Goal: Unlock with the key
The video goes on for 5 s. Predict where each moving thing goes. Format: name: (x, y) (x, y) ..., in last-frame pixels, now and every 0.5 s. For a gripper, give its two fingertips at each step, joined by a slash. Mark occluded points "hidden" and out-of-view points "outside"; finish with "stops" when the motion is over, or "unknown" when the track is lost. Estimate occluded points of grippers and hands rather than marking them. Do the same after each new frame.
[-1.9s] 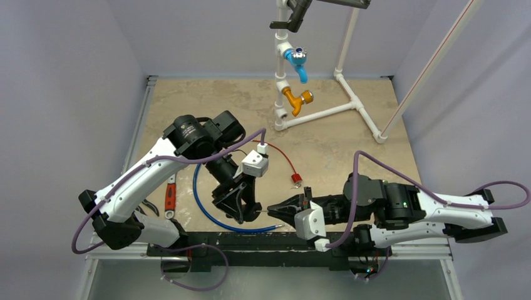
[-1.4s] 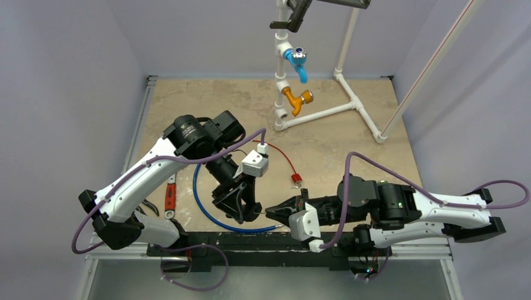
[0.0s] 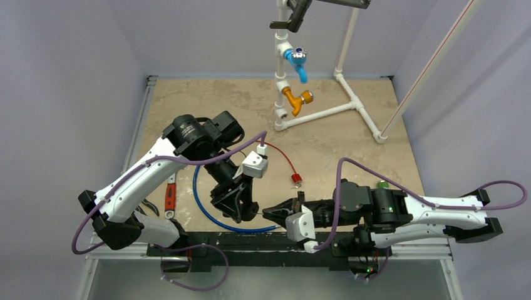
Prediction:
black padlock: (245, 209) (242, 208) (240, 206) (245, 207) (245, 206) (247, 202) (242, 201) (238, 212) (240, 213) (234, 220) (233, 220)
key with black head: (264, 214) (261, 214) (258, 212) (246, 227) (267, 213) (264, 217) (272, 218) (282, 221) (269, 234) (254, 237) (249, 237)
robot's left gripper: (248, 211)/(241, 222) (246, 210)/(239, 221) (244, 207)/(237, 219) (249, 205)/(241, 217) (249, 204)/(239, 217) (252, 199)/(240, 211) (248, 199)/(235, 211) (243, 210)/(226, 223) (247, 210)/(230, 223) (241, 217)/(224, 230) (240, 218)/(222, 232)
robot's right gripper: (262, 214)/(262, 214) (259, 215)/(259, 215) (255, 215)/(255, 215) (242, 231)/(242, 231) (264, 215)/(264, 215) (263, 220)/(263, 220) (272, 223)/(272, 223) (282, 227)/(282, 227) (272, 241)/(272, 241) (255, 243)/(255, 243) (248, 244)/(248, 244)

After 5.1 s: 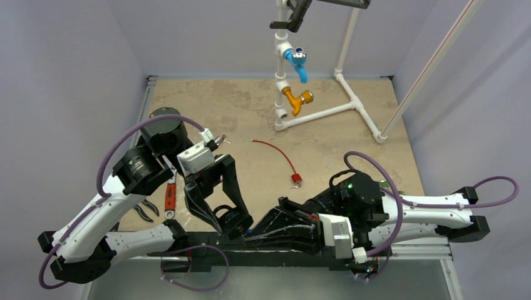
key with black head: (248, 237) (246, 236) (246, 235) (246, 235) (247, 234) (247, 234) (246, 233) (245, 232) (245, 230) (242, 227) (243, 222)
robot's right gripper: (248, 244)/(248, 244) (246, 241)/(246, 241) (246, 239)/(246, 239) (247, 238)/(247, 238) (249, 237)/(249, 237) (248, 237)/(248, 237) (245, 236)/(245, 236) (243, 234)/(243, 234) (242, 232)/(242, 232) (236, 233)/(236, 233) (237, 228)/(237, 225)

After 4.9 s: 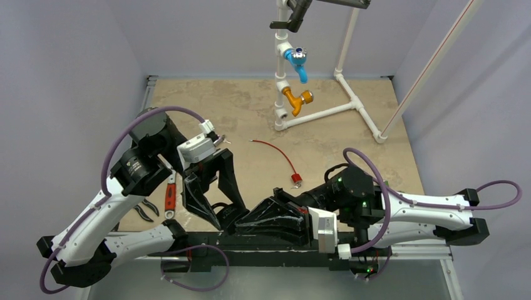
black padlock: (230, 216) (241, 206) (246, 203) hidden hidden hidden hidden (243, 186) (240, 183) (236, 180) (232, 179)
key with black head: (239, 225) (260, 210) (264, 205) hidden hidden hidden hidden (254, 182) hidden hidden hidden
robot's left gripper: (238, 213)/(221, 227) (247, 201)/(234, 215) (250, 198)/(239, 211) (248, 200)/(237, 213) (244, 172)/(239, 196) (244, 182)/(239, 210) (248, 186)/(247, 189) (246, 189)/(245, 195) (242, 180)/(243, 186) stops
robot's right gripper: (234, 227)/(234, 227) (246, 233)/(237, 194) (248, 212)/(245, 194) (247, 207)/(245, 200) (256, 212)/(256, 204) (253, 193)/(254, 186) (246, 187)/(248, 180) (245, 194)/(251, 171) (273, 163)/(276, 157) (252, 155)/(252, 155) (250, 157)/(250, 157)

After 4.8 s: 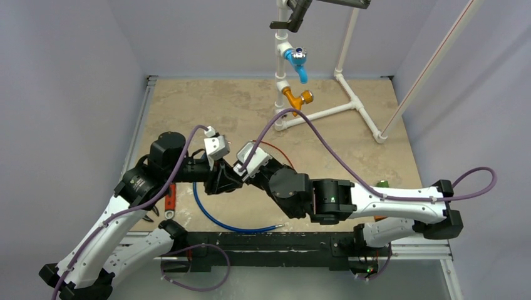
black padlock: (233, 178) (231, 180) (231, 183) (233, 183) (234, 183) (234, 183) (232, 183) (229, 185) (226, 188) (228, 188) (233, 183)
robot's left gripper: (240, 178)/(241, 184) (240, 184)/(241, 189) (241, 186)/(242, 191) (242, 185)/(242, 191) (242, 186)/(242, 191) (241, 183)/(242, 189) (241, 185)/(242, 190) (241, 185)/(241, 191) (238, 191)/(239, 196) (235, 194)/(236, 200) (237, 185)/(237, 191)
robot's right gripper: (251, 154)/(251, 154) (251, 157)/(251, 157) (252, 161)/(252, 161) (247, 167)/(247, 167) (242, 169)/(242, 169) (252, 152)/(252, 152) (244, 153)/(244, 153) (241, 159)/(241, 159) (236, 168)/(236, 168) (237, 174)/(239, 171) (256, 174)/(267, 150)

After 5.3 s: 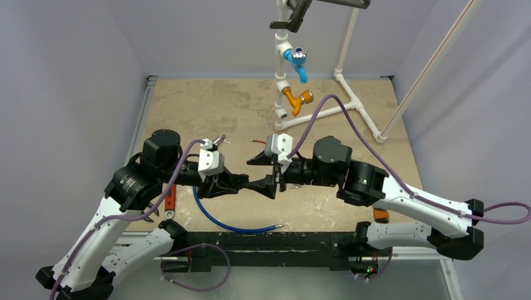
black padlock: (234, 182) (233, 182) (230, 178) (227, 169) (232, 179) (232, 184) (234, 180) (238, 174) stops
key with black head: (245, 178) (244, 178) (241, 173) (237, 165) (244, 175) (243, 178) (245, 175) (251, 168) (251, 166) (248, 164) hidden
robot's left gripper: (237, 183)/(237, 190) (237, 183)/(237, 190) (234, 177)/(234, 183) (228, 168)/(229, 174) (236, 180)/(236, 187) (239, 186)/(238, 193) (236, 174)/(235, 194) (230, 175)/(233, 197) (234, 182)/(234, 183) (229, 172)/(229, 173) (230, 162)/(230, 163)
robot's right gripper: (244, 184)/(247, 166) (242, 181)/(242, 177) (238, 173)/(238, 173) (233, 167)/(236, 162) (243, 183)/(247, 165) (238, 191)/(239, 183) (240, 187)/(241, 182) (248, 175)/(250, 170) (244, 175)/(246, 170) (242, 171)/(244, 167) (243, 174)/(247, 172)

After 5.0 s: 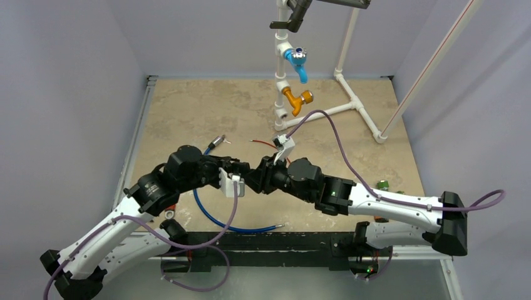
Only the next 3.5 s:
black padlock: (241, 172) (255, 178) (268, 179) (285, 178) stops
robot's left gripper: (231, 163)/(231, 164) (245, 170)/(244, 171) (250, 181)/(248, 184) (243, 201)/(239, 206) (225, 142)/(230, 159) (175, 128)/(195, 137) (177, 139)/(197, 143) (180, 139)/(200, 142)
robot's right gripper: (244, 174)/(248, 173) (260, 180)/(264, 180) (270, 177)/(274, 178) (287, 148)/(287, 148) (284, 156)/(288, 157) (308, 135)/(330, 139) (343, 125)/(366, 131) (341, 131)/(365, 136)

